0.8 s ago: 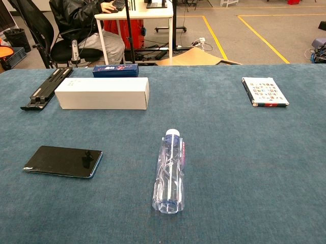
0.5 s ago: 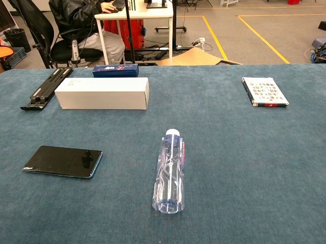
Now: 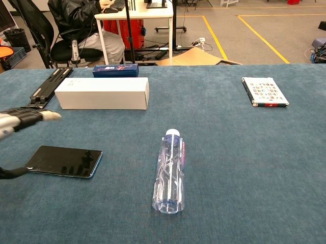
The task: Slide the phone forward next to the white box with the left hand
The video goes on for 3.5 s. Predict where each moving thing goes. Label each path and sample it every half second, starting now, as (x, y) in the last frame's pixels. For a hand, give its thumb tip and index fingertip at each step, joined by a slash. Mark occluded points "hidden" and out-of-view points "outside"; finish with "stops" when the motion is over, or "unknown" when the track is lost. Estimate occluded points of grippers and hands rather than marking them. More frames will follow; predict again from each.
light blue smartphone: (64, 161) (64, 161) (65, 159) (64, 156) (61, 153) (72, 136) (82, 122) (82, 123)
left robot hand: (28, 170)/(61, 116) (58, 181)/(88, 137) (62, 174)/(88, 141) (57, 163)/(86, 149) (55, 152)/(79, 147) (72, 132)/(92, 114) (83, 113)/(100, 79) (73, 97)/(86, 42)

